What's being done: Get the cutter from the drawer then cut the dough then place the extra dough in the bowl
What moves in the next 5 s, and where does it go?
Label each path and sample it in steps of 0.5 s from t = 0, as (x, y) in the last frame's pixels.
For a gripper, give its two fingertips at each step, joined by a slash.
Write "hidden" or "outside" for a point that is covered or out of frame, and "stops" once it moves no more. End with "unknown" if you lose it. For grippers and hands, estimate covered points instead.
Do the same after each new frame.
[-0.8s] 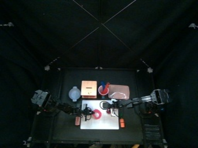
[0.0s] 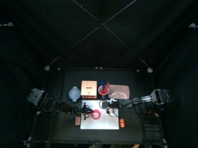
pink dough ring: (96, 114) (96, 114) (96, 114) (96, 114) (94, 112) (93, 110) (88, 105) (81, 98) (75, 93) stops
left gripper: (94, 112)/(94, 111) (94, 115)/(94, 109) (94, 114)/(94, 110) (93, 113)/(93, 112) (93, 111)/(93, 110) (92, 109)/(92, 108) (88, 104)/(88, 103) (80, 97)/(80, 96) (74, 91)/(74, 90) (75, 93)/(74, 90) (76, 95)/(75, 90)

